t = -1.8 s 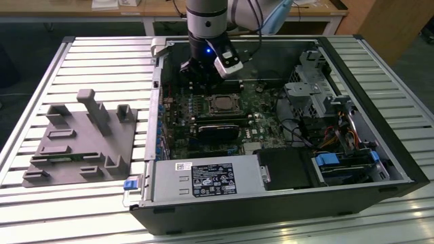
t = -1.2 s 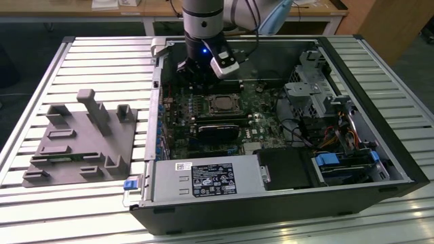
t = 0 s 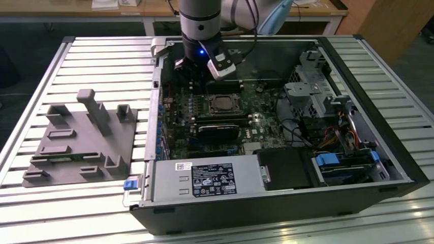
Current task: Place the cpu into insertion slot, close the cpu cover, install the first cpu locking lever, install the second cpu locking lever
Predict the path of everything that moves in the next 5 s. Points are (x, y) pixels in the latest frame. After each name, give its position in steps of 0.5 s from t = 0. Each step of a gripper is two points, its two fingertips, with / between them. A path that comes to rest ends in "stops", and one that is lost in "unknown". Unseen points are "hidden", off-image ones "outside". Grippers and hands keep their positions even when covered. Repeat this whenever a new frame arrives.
metal CPU locking lever: (204, 86) (204, 86) (204, 86) (204, 86) (204, 86) (205, 86) (206, 86) (207, 85) (213, 87) (220, 89) (220, 89)
gripper: (204, 94)/(204, 94) (204, 92)/(204, 92) (203, 90)/(203, 90) (202, 90)/(202, 90) (201, 90)/(201, 90) (200, 87)/(200, 87) (200, 87)/(200, 87) (203, 87)/(203, 87) (208, 87)/(208, 87) (214, 87)/(214, 87) (220, 86)/(220, 86)

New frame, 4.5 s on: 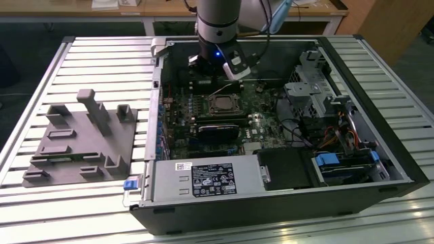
gripper: (214, 87)/(214, 87) (220, 86)/(220, 86) (222, 86)/(222, 86) (222, 88)/(222, 88) (223, 89)/(223, 89) stops

